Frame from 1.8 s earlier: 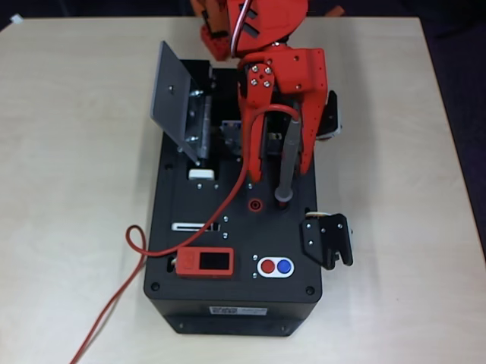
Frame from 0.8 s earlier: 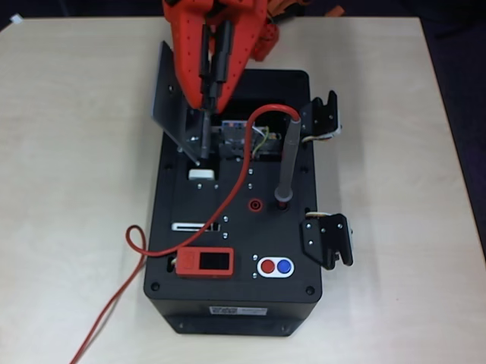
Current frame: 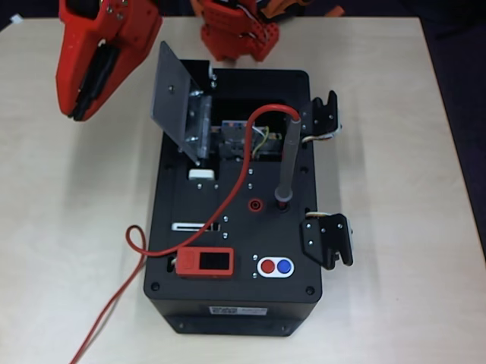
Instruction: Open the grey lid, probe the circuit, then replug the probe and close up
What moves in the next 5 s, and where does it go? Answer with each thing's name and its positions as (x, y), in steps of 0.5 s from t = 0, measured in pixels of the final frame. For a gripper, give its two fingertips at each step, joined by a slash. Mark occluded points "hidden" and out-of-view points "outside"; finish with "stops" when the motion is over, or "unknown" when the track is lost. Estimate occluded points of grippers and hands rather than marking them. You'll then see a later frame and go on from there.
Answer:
grey hinged lid: (175, 100) (181, 99) (194, 102) (233, 121) (249, 128) stops
red robot gripper: (69, 116)/(79, 121) (92, 135)/(101, 138) (118, 151)/(127, 152) (156, 150)/(166, 151) (186, 132)/(197, 132) (211, 102)/(222, 100) (235, 73)/(248, 68) outside outside outside outside

